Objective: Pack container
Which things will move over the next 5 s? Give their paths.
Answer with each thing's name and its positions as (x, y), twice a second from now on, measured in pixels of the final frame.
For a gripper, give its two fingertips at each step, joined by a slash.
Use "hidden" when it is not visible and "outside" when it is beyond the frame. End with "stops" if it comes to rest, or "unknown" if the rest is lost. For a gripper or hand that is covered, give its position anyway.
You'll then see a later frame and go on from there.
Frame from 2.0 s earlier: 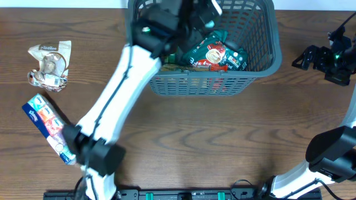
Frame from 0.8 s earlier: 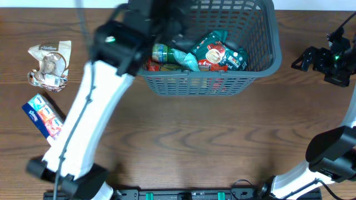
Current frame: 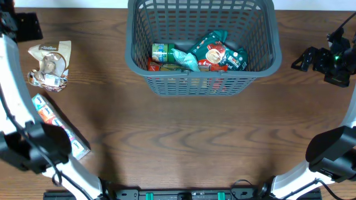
beige and brown snack pouch: (51, 66) (51, 66) (52, 66) (57, 69) (57, 56) (88, 28) (163, 24) (188, 38) (183, 43) (176, 41) (176, 41)
robot's left gripper: outside/(32, 30) (25, 61)/(53, 57) (40, 69)/(64, 65) (50, 70)/(60, 68) (58, 59)/(69, 57) (65, 11)/(81, 13) outside/(189, 13) (183, 34)/(189, 43) (176, 15)/(193, 38) outside/(129, 4) outside

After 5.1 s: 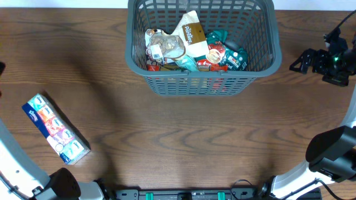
Kleenex tissue multipack: (56, 129) (56, 129) (56, 129) (56, 129) (58, 128) (63, 124) (60, 46) hidden (203, 18) (192, 47) (190, 54)
robot's left gripper: outside (11, 126)/(29, 99) (23, 123)/(46, 102) (39, 129)/(60, 110) (49, 132)/(65, 115) (59, 124)/(67, 115) (57, 28)/(70, 24) outside (204, 22)/(209, 33) (194, 43)/(201, 61) (190, 29)/(203, 54)
robot's right gripper: (295, 68)/(320, 77) (295, 67)/(320, 77) (295, 67)/(320, 77) (295, 67)/(320, 77) (295, 67)/(320, 77) (295, 67)/(320, 77) (294, 69)/(320, 78) (294, 69)/(320, 79) (294, 70)/(319, 80) (294, 70)/(319, 79) (299, 58)/(325, 67)

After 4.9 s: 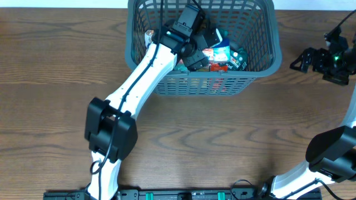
robot's left gripper: (192, 37)/(203, 62) outside/(149, 8) (55, 25)/(93, 27) (53, 53)/(92, 53) (64, 97)/(99, 96) (65, 104)/(101, 102) stops
robot's right gripper: (296, 64)/(322, 74) (310, 23)/(339, 31) (318, 6)/(354, 12) (313, 42)/(350, 50) (276, 93)/(309, 97) (265, 116)/(296, 119) (264, 121)/(294, 123) (264, 127)/(297, 126) (258, 132)/(293, 126) (245, 111)/(278, 103) (243, 114)/(274, 108)

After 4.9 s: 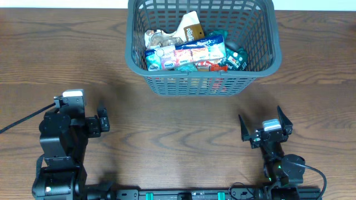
robot's left gripper: (66, 104)/(101, 102) (66, 104)/(101, 102) (66, 104)/(101, 102) (66, 110)/(101, 108) (67, 115)/(103, 113) (72, 109)/(106, 106) (88, 112)/(119, 114) (94, 111)/(125, 115) stops

